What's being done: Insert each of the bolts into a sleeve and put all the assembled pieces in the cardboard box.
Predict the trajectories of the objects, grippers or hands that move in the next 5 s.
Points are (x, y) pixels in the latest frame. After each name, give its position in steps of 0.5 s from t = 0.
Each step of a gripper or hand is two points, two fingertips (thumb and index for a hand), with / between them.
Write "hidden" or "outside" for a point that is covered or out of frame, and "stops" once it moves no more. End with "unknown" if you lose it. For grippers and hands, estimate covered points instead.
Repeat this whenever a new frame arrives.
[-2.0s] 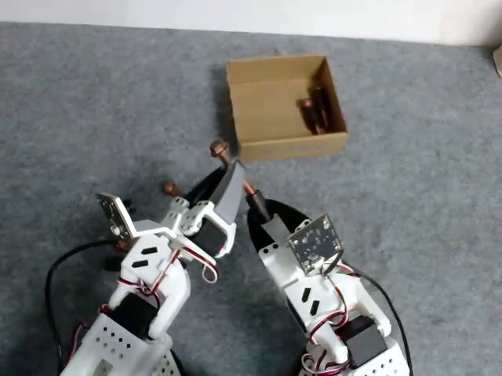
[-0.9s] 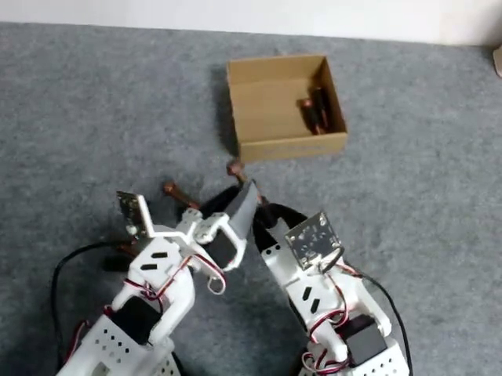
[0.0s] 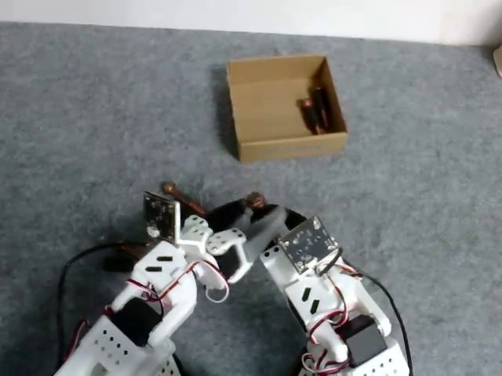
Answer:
copper bolt: (262, 217) (263, 217) (271, 210) (286, 160) (301, 109) (300, 98) (289, 112) (252, 120) (242, 123) stops
black sleeve: (263, 218) (263, 217) (272, 214) (287, 162) (301, 110) (300, 97) (289, 110) (252, 118) (242, 121) stops
left gripper: (246, 201)/(283, 208) (242, 203)/(294, 213) (222, 179)/(274, 185) (204, 185)/(239, 188) (186, 190)/(204, 191) (179, 193)/(191, 193) (179, 193)/(191, 193) (179, 193)/(191, 193) (175, 188)/(187, 188) (158, 171)/(170, 170) (151, 180)/(164, 180)
right gripper: (256, 215)/(272, 205) (254, 215)/(271, 205) (262, 213)/(277, 204) (277, 164)/(292, 156) (291, 116)/(308, 108) (297, 97)/(318, 90) (296, 98)/(325, 91) (294, 96)/(342, 85) (284, 108)/(366, 85) (303, 166)/(403, 142) (310, 206)/(399, 181)
human hand: outside outside outside outside (367, 373)/(382, 351) (355, 364)/(379, 350) (335, 349)/(375, 348) outside outside outside outside

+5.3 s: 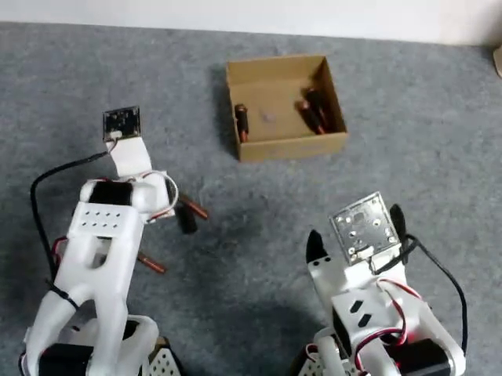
left gripper: (147, 186)/(160, 186) (175, 211)/(189, 211) (174, 215)/(190, 215) (169, 217)/(187, 214) (168, 216)/(188, 212) (168, 210)/(189, 204) (164, 203)/(186, 194) (160, 201)/(179, 190) (162, 200)/(180, 189) (167, 200)/(183, 190) (168, 201)/(184, 195)
right gripper: (314, 230)/(396, 204) (306, 233)/(379, 204) (311, 229)/(381, 208) (309, 230)/(379, 208) (308, 230)/(377, 209) stops

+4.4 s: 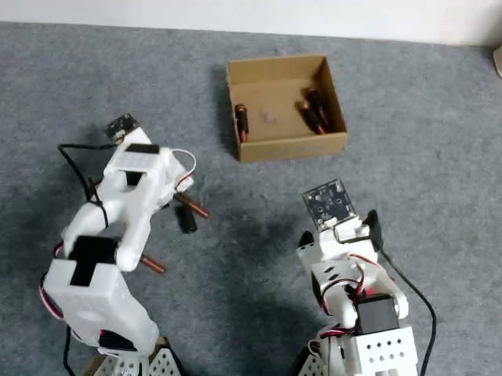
copper bolt: (186, 201) (184, 206) (181, 211) (101, 217) (51, 231) (42, 235) (42, 235) (34, 239) (28, 242) (27, 243) (67, 209)
black sleeve: (185, 219) (181, 224) (177, 230) (177, 230) hidden hidden hidden hidden hidden hidden (191, 210)
left gripper: (167, 200)/(183, 189) (168, 201)/(184, 194) (169, 201)/(184, 199) (86, 210)/(100, 204) (34, 227)/(47, 219) (24, 232)/(38, 222) (24, 232)/(38, 222) (17, 236)/(30, 227) (11, 239)/(24, 230) (10, 240)/(23, 230) (51, 201)/(66, 193)
right gripper: (307, 231)/(373, 210) (307, 231)/(373, 210) (307, 231)/(373, 210) (267, 240)/(326, 206) (199, 234)/(251, 194) (165, 228)/(210, 198) (164, 234)/(202, 212) (168, 237)/(192, 221) (171, 234)/(189, 221) (174, 228)/(191, 217) (185, 217)/(202, 205)

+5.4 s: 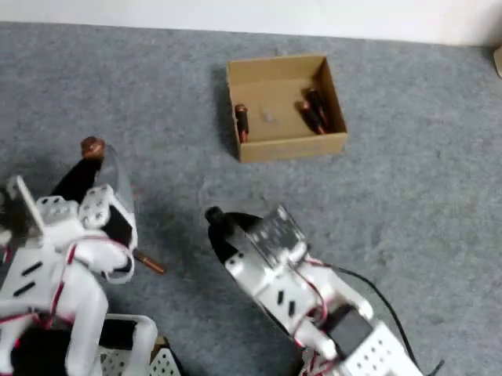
copper bolt: (110, 168) (188, 190) (200, 199) (204, 199) (197, 189) (197, 192) (208, 200) (214, 204) (219, 210) (222, 217) (225, 224)
black sleeve: (219, 222) (209, 239) (214, 238) (220, 233) (217, 230) (218, 229) (225, 223) (226, 227) (226, 229) stops
left gripper: (89, 157)/(108, 146) (170, 180)/(195, 175) (184, 188)/(208, 184) (188, 188)/(211, 184) (181, 178)/(205, 174) (181, 181)/(204, 177) (191, 189)/(215, 186) (197, 192)/(220, 190) (200, 197)/(230, 201) (200, 203)/(243, 217) (201, 208)/(256, 232)
right gripper: (210, 228)/(227, 213) (198, 244)/(214, 228) (203, 242)/(219, 224) (208, 237)/(223, 219) (207, 236)/(223, 219) (208, 235)/(224, 218) (214, 230)/(231, 212) (215, 233)/(231, 215) stops

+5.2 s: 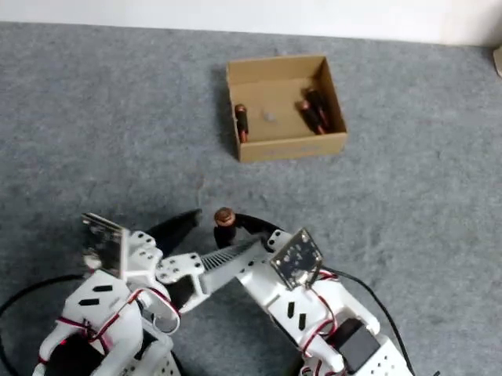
copper bolt: (227, 227) (226, 226) (225, 224) (276, 172) (302, 94) hidden hidden (273, 134) stops
black sleeve: (226, 233) (225, 230) (225, 227) (275, 175) (302, 96) hidden hidden (278, 136) stops
left gripper: (201, 211)/(261, 238) (177, 192)/(211, 206) (153, 174)/(160, 173) (144, 177)/(151, 175) (145, 179)/(151, 177) (145, 179)/(151, 177) (139, 179)/(145, 178) (132, 180)/(138, 178) (128, 198)/(139, 196) (125, 220)/(139, 217) (119, 240)/(135, 236)
right gripper: (216, 230)/(235, 215) (215, 228)/(234, 213) (213, 226)/(234, 211) (264, 175)/(284, 166) (292, 104)/(312, 98) (296, 112)/(315, 106) (295, 119)/(351, 102) (294, 126)/(390, 98) (308, 181)/(411, 153) (319, 222)/(423, 197) (323, 223)/(426, 201)
human hand: outside outside outside outside (363, 369)/(398, 356) (321, 372)/(368, 342) outside outside outside outside outside

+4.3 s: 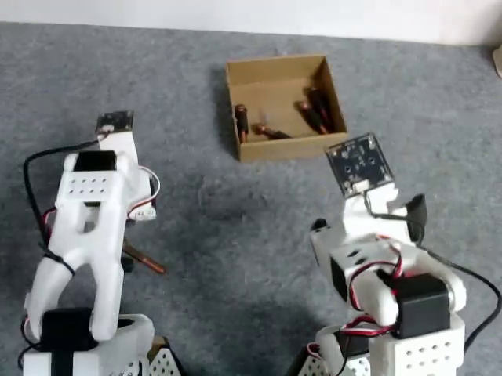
copper bolt: (139, 255) (139, 255) (139, 255) (140, 254) (148, 246) (163, 235) stops
left gripper: (127, 211)/(140, 210) (121, 232)/(137, 228) (115, 252)/(133, 247) (117, 249)/(135, 240) (119, 248)/(144, 237) (118, 254)/(157, 234) (114, 257)/(150, 234) (133, 240)/(164, 220) (138, 238)/(167, 223) (135, 238)/(167, 221) (125, 258)/(166, 233)
right gripper: (318, 222)/(421, 195) (322, 223)/(425, 199) (325, 224)/(428, 204) (325, 224)/(428, 204) (325, 224)/(428, 204) (325, 225)/(428, 204) (325, 228)/(425, 208) stops

